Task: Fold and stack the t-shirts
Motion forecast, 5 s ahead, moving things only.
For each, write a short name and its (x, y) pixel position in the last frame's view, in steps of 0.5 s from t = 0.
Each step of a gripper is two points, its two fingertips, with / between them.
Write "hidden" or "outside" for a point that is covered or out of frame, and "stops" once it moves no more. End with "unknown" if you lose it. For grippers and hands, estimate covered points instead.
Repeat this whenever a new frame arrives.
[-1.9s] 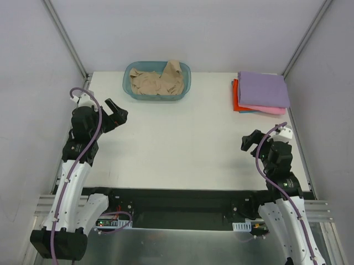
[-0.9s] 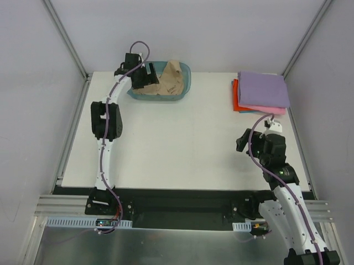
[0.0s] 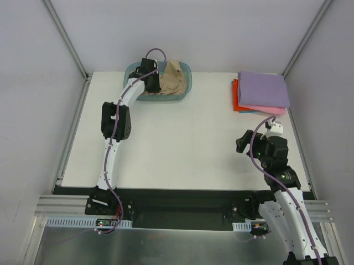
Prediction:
tan t-shirt: (162, 82) (172, 75) (178, 112) (185, 142) (189, 142) (189, 141) (189, 141) (193, 137) (166, 133) (162, 134) (161, 134)
robot's left gripper: (160, 91)/(161, 91) (166, 52)/(166, 52) (178, 43)/(178, 43) (199, 98)/(213, 106) (175, 121)/(193, 127) (153, 183)/(169, 181) (158, 195)/(167, 193) (149, 164)/(149, 164) (91, 134)/(92, 133) (115, 146)/(131, 135) (140, 179)/(152, 172)
robot's right gripper: (237, 140)/(255, 144) (237, 140)/(254, 143) (242, 139)/(260, 143) (251, 140)/(270, 147) (247, 142)/(265, 150) (237, 141)/(254, 147) (236, 142)/(253, 147) (236, 142)/(253, 147) (234, 144)/(251, 148) stops

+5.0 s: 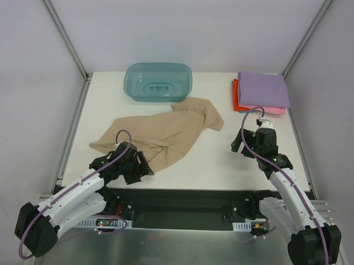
tan t-shirt: (161, 134) (161, 134) (161, 134) (161, 134) (160, 133) (157, 133) (158, 131) (185, 132) (189, 144) (180, 152) (176, 161)
robot's left gripper: (141, 179)/(152, 173) (140, 174)/(147, 170) (144, 170)/(144, 170) (143, 170)/(144, 169) (135, 159)/(136, 159) (132, 157)/(133, 157) (122, 126)/(123, 126) (70, 89)/(70, 89) (82, 91)/(82, 91) (112, 103)/(122, 99) (112, 126)/(131, 118)
robot's right gripper: (232, 144)/(249, 149) (232, 144)/(250, 149) (233, 144)/(250, 149) (231, 143)/(248, 148) (216, 126)/(233, 129) (217, 131)/(222, 132) (220, 108)/(220, 108) (285, 75)/(285, 75) (305, 87)/(305, 87) (226, 86)/(233, 87) (213, 115)/(231, 116)

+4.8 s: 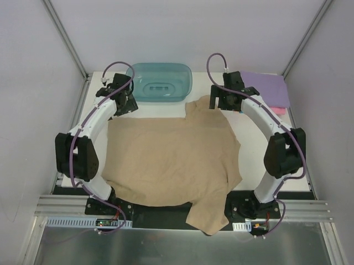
tan t-shirt: (176, 161) (176, 161) (176, 156) (176, 150) (175, 145) stops
robot's left gripper: (111, 117)/(130, 110) (115, 147)/(133, 139) (119, 141)/(135, 133) (122, 124)/(137, 116) (119, 126)/(135, 116) (108, 171)/(122, 156) (107, 182)/(112, 172) (110, 179)/(111, 177) (112, 174)/(112, 174) (113, 171)/(113, 170) (113, 170)/(113, 170)
robot's right gripper: (212, 107)/(230, 108) (209, 132)/(225, 134) (209, 130)/(225, 133) (210, 118)/(225, 122) (209, 117)/(225, 120) (214, 138)/(232, 140) (214, 136)/(232, 138) (215, 138)/(232, 140) (202, 190)/(216, 179) (213, 216)/(221, 209) (217, 214)/(217, 214)

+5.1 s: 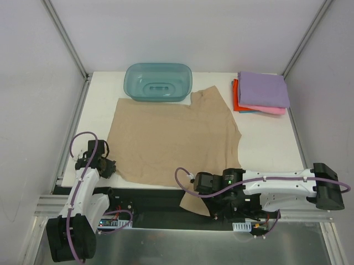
tan t-shirt: (177, 145) (177, 144) (176, 137) (176, 135) (176, 135) (176, 135) (176, 135) (178, 142) (176, 144) stops
robot's left gripper: (113, 171)/(113, 170) (112, 171)/(112, 170) (110, 157)/(110, 157) (110, 146)/(113, 141) (108, 148)/(120, 133) (113, 153)/(125, 138) (112, 152)/(124, 138) (111, 162)/(123, 147) (106, 153)/(118, 137) stops
robot's right gripper: (213, 217)/(213, 217) (215, 193)/(215, 193) (221, 153)/(221, 153) (218, 130)/(219, 129) (220, 140)/(236, 138) (228, 168)/(237, 169) (236, 170)/(236, 170) (242, 177)/(249, 178) (215, 157)/(230, 157) (200, 161)/(208, 162) (197, 148)/(199, 148)

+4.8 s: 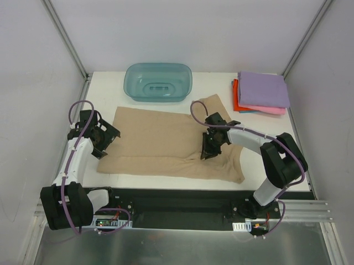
robot's left gripper: (106, 152)/(118, 136) (107, 153)/(119, 137) (111, 151)/(123, 135) (121, 152)/(133, 137) (120, 162)/(131, 147) (116, 164)/(128, 149) (102, 123)/(115, 109) (104, 120)/(115, 112) (108, 120)/(112, 117) (109, 119)/(109, 119) (106, 121)/(113, 117)
robot's right gripper: (201, 158)/(203, 158) (183, 137)/(194, 139) (188, 139)/(205, 139) (202, 156)/(220, 157) (204, 161)/(222, 161) (205, 151)/(223, 150) (204, 87)/(220, 90) (201, 91)/(215, 94) (202, 97)/(210, 98) (208, 100)/(208, 100) (218, 95)/(218, 95)

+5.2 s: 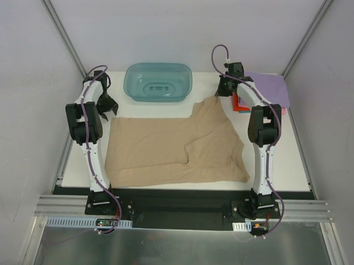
robot's left gripper: (107, 120)/(115, 115) (113, 120)/(115, 118) (112, 113)/(112, 112) (114, 119)/(115, 119) (113, 134)/(113, 134) (110, 140)/(110, 140) (104, 154)/(113, 146) (108, 150)/(123, 136) (115, 156)/(131, 144) (115, 156)/(130, 144) (117, 153)/(133, 141)
robot's right gripper: (217, 95)/(217, 95) (217, 98)/(217, 98) (218, 88)/(218, 88) (219, 95)/(219, 95) (225, 120)/(225, 120) (238, 132)/(238, 132) (234, 150)/(239, 151) (219, 143)/(236, 146) (201, 138)/(215, 141) (190, 165)/(203, 163) (201, 163)/(218, 159)

